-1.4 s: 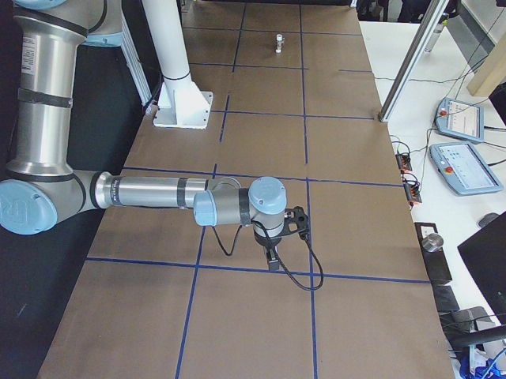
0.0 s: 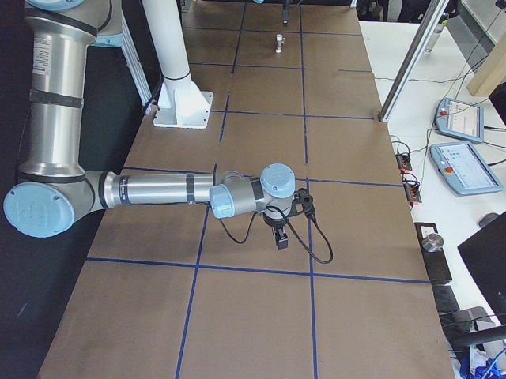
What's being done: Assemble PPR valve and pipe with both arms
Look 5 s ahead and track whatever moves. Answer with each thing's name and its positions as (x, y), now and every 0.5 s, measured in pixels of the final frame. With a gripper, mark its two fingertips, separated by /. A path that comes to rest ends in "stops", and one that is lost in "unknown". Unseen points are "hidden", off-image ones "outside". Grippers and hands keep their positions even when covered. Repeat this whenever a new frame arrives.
white PPR valve: (279, 43) (279, 43) (279, 43) (279, 43) (279, 45) (277, 56) (275, 66) (273, 77) (274, 99) (271, 105) (271, 105)
robot's left gripper: (286, 22)/(285, 29) (282, 32)/(281, 40) (280, 35)/(279, 43) (280, 36)/(279, 43) (280, 39)/(280, 42) (280, 38)/(280, 41) (280, 43)/(280, 46) (275, 72)/(276, 75) (275, 92)/(277, 96) (273, 99)/(274, 103) (273, 100)/(274, 104)

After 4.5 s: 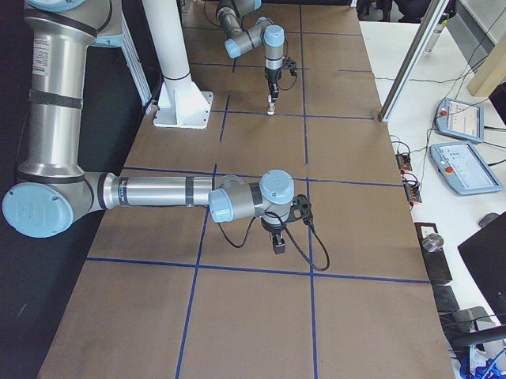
robot's left gripper: (273, 99)/(274, 103) (273, 100)/(274, 104) (272, 95)/(275, 105) (273, 81)/(274, 92) (281, 56)/(277, 65) (292, 16)/(287, 24) outside/(276, 0) outside stops
robot's right gripper: (270, 223)/(277, 248) (270, 224)/(277, 248) (270, 224)/(277, 249) (270, 224)/(277, 249) (271, 223)/(278, 248) (274, 221)/(282, 245) (275, 218)/(282, 243) (277, 205)/(282, 228) (272, 196)/(275, 217) (265, 199)/(269, 219) (261, 201)/(265, 221)

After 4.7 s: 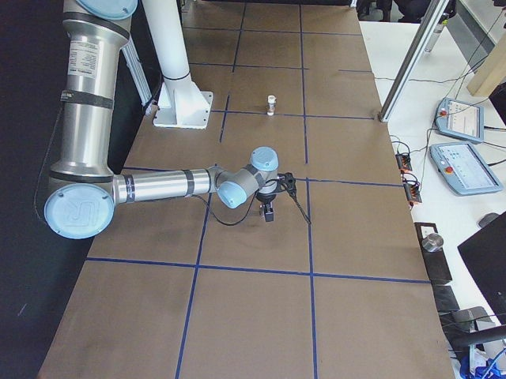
short metal pipe fitting: (263, 212) (263, 212) (263, 211) (264, 208) (271, 191) (277, 161) (279, 130) (280, 99) (279, 90) (275, 91) (272, 92)
robot's right gripper: (263, 201)/(267, 220) (260, 201)/(265, 220) (261, 200)/(265, 218) (262, 205)/(264, 211) (269, 184)/(271, 189) (282, 147)/(284, 152) (281, 107)/(281, 112) (280, 88)/(278, 92) (280, 83)/(277, 86) (273, 87)/(270, 90) (271, 89)/(269, 92)

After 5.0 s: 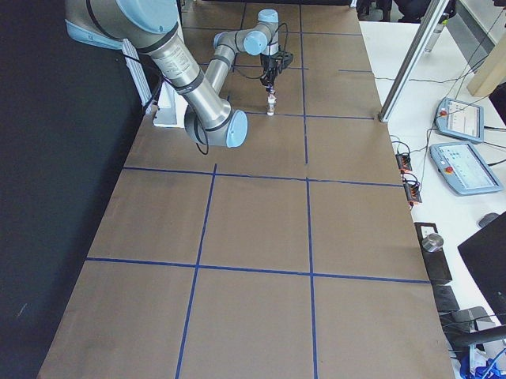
robot's right gripper: (271, 89)/(269, 92) (272, 89)/(270, 92) (273, 90)/(270, 93) (271, 91)/(269, 94) (271, 91)/(268, 94) (272, 93)/(270, 96) (274, 93)/(270, 98) (278, 88)/(271, 97) (296, 102)/(293, 113) (307, 136)/(309, 152) (297, 197)/(306, 219)

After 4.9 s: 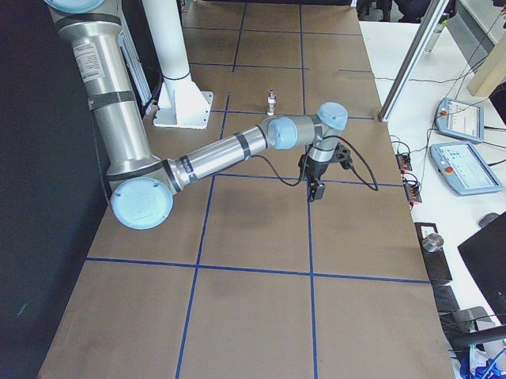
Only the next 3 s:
robot's right gripper: (301, 180)/(310, 200) (275, 234)/(283, 260) (253, 256)/(256, 284) (253, 256)/(255, 285) (252, 251)/(255, 280) stops

